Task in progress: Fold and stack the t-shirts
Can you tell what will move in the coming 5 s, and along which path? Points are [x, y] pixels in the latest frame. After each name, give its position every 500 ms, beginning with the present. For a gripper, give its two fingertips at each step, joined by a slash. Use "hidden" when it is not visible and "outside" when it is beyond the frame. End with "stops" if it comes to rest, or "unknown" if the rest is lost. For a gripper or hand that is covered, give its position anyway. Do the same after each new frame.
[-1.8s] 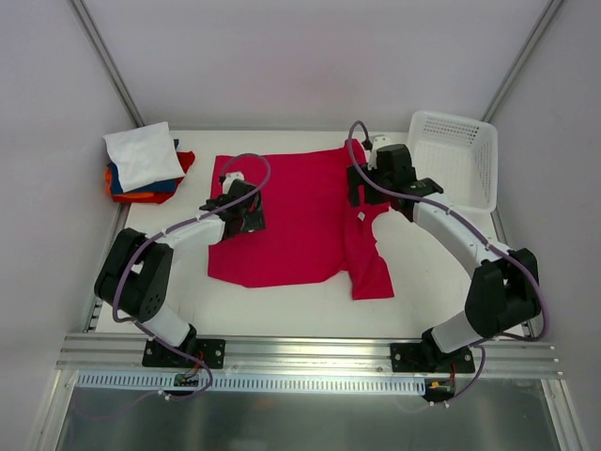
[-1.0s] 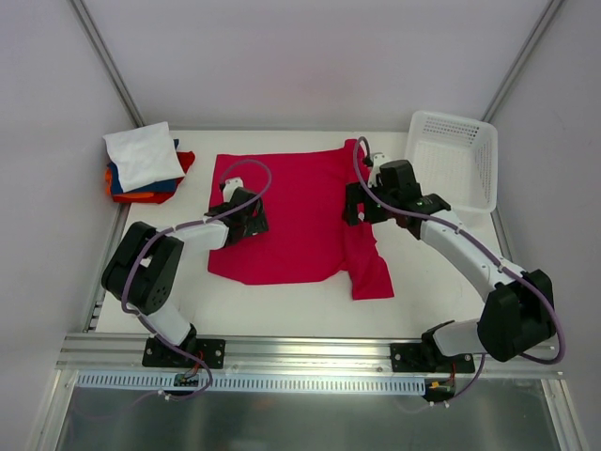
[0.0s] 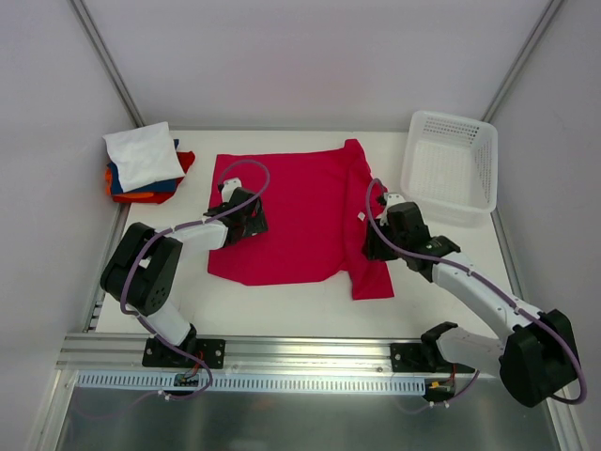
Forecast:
white plastic basket: [452, 163] [452, 163] [457, 165] [464, 166] [471, 167] stops
robot's left gripper: [230, 235]/[259, 227] [229, 235]/[259, 227] [229, 235]/[259, 228] [226, 239]/[256, 232] [226, 240]/[256, 233] [225, 241]/[255, 234] [224, 243]/[255, 236] [223, 246]/[253, 238] stops
robot's right gripper: [363, 250]/[374, 248] [361, 222]/[361, 222] [373, 189]/[373, 189] [392, 198]/[392, 198] [415, 196]/[415, 196] [389, 198]/[398, 201] [381, 225]/[387, 226] [377, 249]/[385, 250] [365, 254]/[372, 255] [358, 251]/[364, 251] [356, 244]/[364, 244]

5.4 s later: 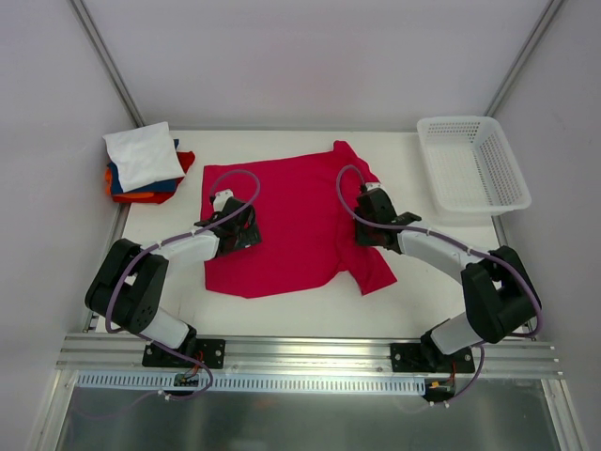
red t-shirt: [294, 224] [294, 224] [297, 223] [304, 224] [316, 228] stops
robot's left gripper: [222, 247]/[252, 239] [222, 247]/[252, 239] [222, 247]/[252, 239] [222, 247]/[252, 239] [222, 247]/[252, 239] [222, 247]/[252, 239] [222, 249]/[253, 241] [232, 264]/[264, 257] [229, 275]/[261, 267] [232, 298]/[267, 291] [217, 309]/[251, 297]
robot's right gripper: [357, 238]/[366, 238] [359, 236]/[362, 236] [370, 233]/[370, 233] [409, 222]/[409, 222] [444, 223]/[444, 223] [444, 223]/[457, 224] [428, 219]/[440, 219] [414, 232]/[435, 234] [395, 247]/[426, 248] [397, 258]/[427, 258] [396, 263]/[425, 263]

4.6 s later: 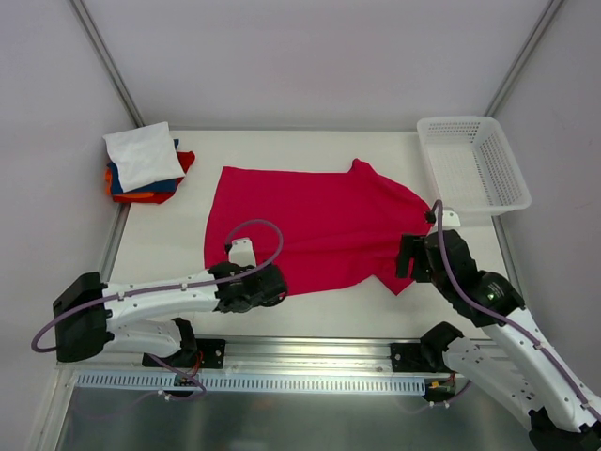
robot's left gripper: [233, 298]/[267, 291] [215, 312]/[248, 299] [211, 312]/[243, 296] [205, 309]/[237, 295] [206, 302]/[239, 290] [201, 296]/[234, 283] [197, 293]/[229, 281] [197, 291]/[218, 284] [207, 290]/[220, 286] [228, 284]/[229, 283] [232, 280]/[233, 279]
robot's right gripper: [397, 259]/[426, 259] [395, 265]/[424, 264] [388, 269]/[416, 269] [383, 272]/[410, 271] [382, 272]/[409, 271] [381, 274]/[408, 273] [379, 274]/[405, 273] [379, 274]/[404, 274] [380, 273]/[405, 272] [380, 275]/[405, 275] [386, 288]/[409, 294]

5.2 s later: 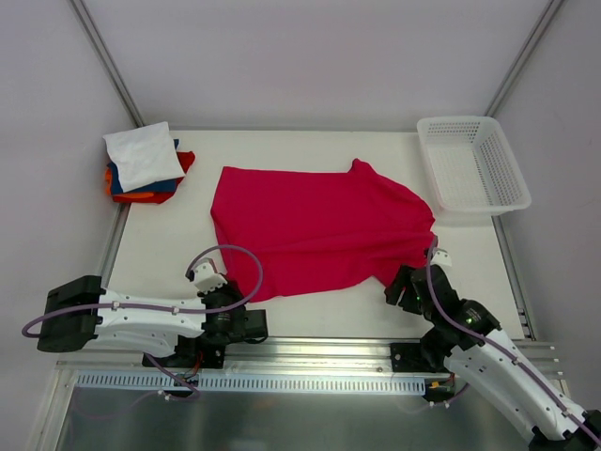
robot's left gripper: [232, 280]/[233, 279] [233, 279]/[233, 279] [233, 279]/[233, 278] [232, 279]/[232, 279] [234, 272]/[235, 271] [225, 264]/[226, 264] [205, 260]/[205, 259] [195, 254]/[195, 254] [199, 254]/[199, 253] [200, 255]/[201, 255] [215, 232]/[216, 232]
robot's right gripper: [387, 290]/[409, 297] [384, 290]/[403, 296] [386, 288]/[396, 290] [391, 288]/[391, 288] [400, 269]/[400, 269] [421, 261]/[421, 261] [440, 248]/[440, 248] [436, 232]/[436, 232] [435, 221]/[435, 221] [424, 211]/[424, 211] [421, 204]/[421, 204]

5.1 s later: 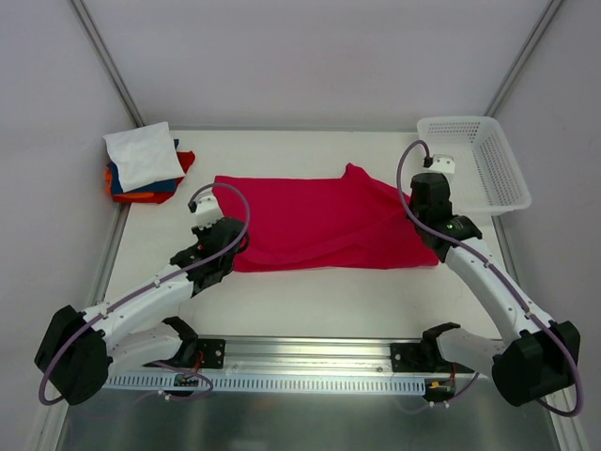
robot's left gripper: [217, 231]/[218, 230] [208, 227]/[209, 227] [205, 226]/[207, 225] [193, 224]/[222, 209] [200, 194]/[230, 183] [210, 178]/[237, 169] [209, 201]/[235, 191] [224, 234]/[241, 227] [208, 244]/[223, 237] [208, 248]/[221, 243] [211, 244]/[224, 239]
robot's right gripper: [421, 204]/[421, 204] [418, 211]/[418, 211] [410, 210]/[416, 211] [406, 204]/[426, 206] [394, 174]/[413, 175] [385, 170]/[402, 170] [372, 185]/[381, 185] [374, 194]/[383, 193] [369, 195]/[378, 195] stops

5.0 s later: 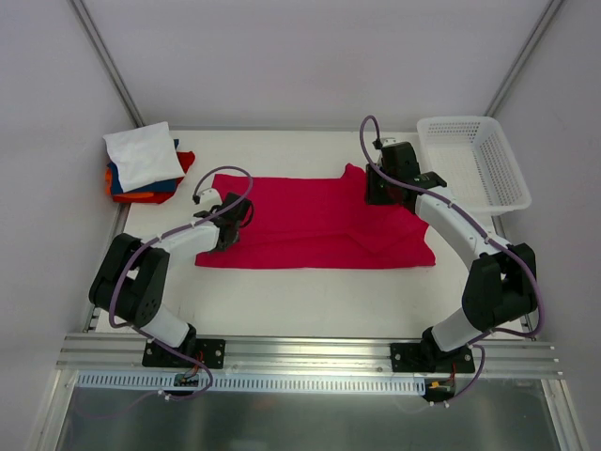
robot's left gripper: [211, 244]/[223, 239] [215, 241]/[223, 237] [217, 238]/[218, 237] [217, 228]/[220, 227] [217, 224]/[217, 223] [205, 215]/[221, 209] [204, 191]/[221, 183] [209, 181]/[224, 175] [210, 180]/[224, 173] [218, 175]/[223, 173] [221, 175]/[222, 175]
robot's right gripper: [366, 198]/[375, 198] [365, 199]/[375, 198] [363, 198]/[373, 197] [363, 198]/[372, 198] [362, 199]/[371, 199] [362, 199]/[371, 199] [361, 190]/[371, 189] [362, 183]/[372, 183] [364, 182]/[374, 182] [367, 180]/[377, 180] [379, 168]/[388, 170]

